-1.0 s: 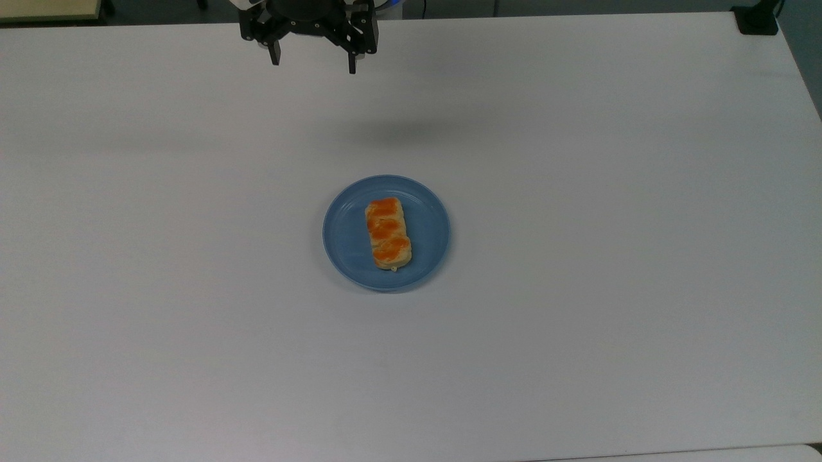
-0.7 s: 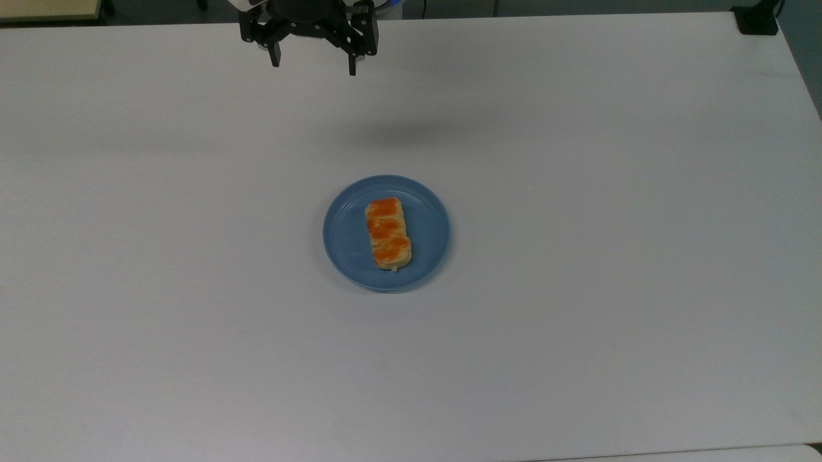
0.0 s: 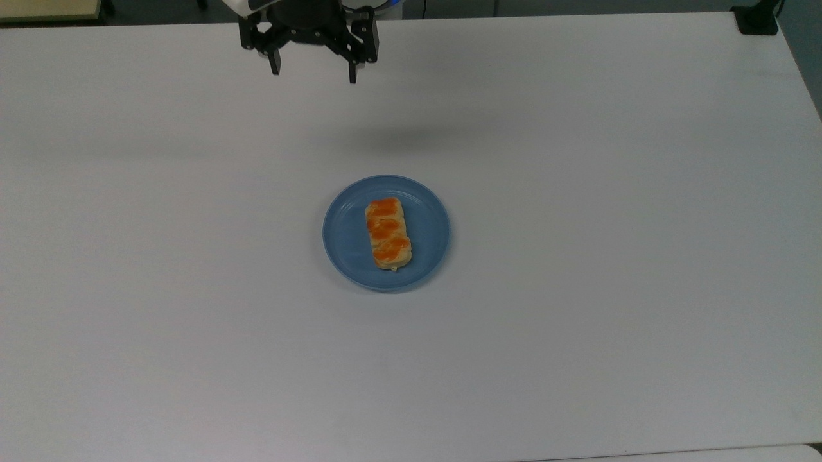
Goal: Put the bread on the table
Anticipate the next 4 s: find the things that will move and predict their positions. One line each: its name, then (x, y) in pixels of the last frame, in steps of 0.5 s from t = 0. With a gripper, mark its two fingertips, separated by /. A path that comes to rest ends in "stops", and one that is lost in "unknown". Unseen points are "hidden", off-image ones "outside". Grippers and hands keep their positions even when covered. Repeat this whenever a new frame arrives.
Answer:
golden bread loaf: (388, 234) (388, 234) (388, 234) (388, 234) (386, 237) (354, 233) (262, 231) (225, 228) (227, 227)
gripper: (280, 70)/(349, 76) (309, 147)/(373, 150) (349, 217)/(405, 216) (354, 225)/(408, 224) (375, 232)/(397, 231) (347, 225)/(369, 225) (212, 217)/(239, 216) (196, 220)/(255, 216) (287, 141)/(354, 145)

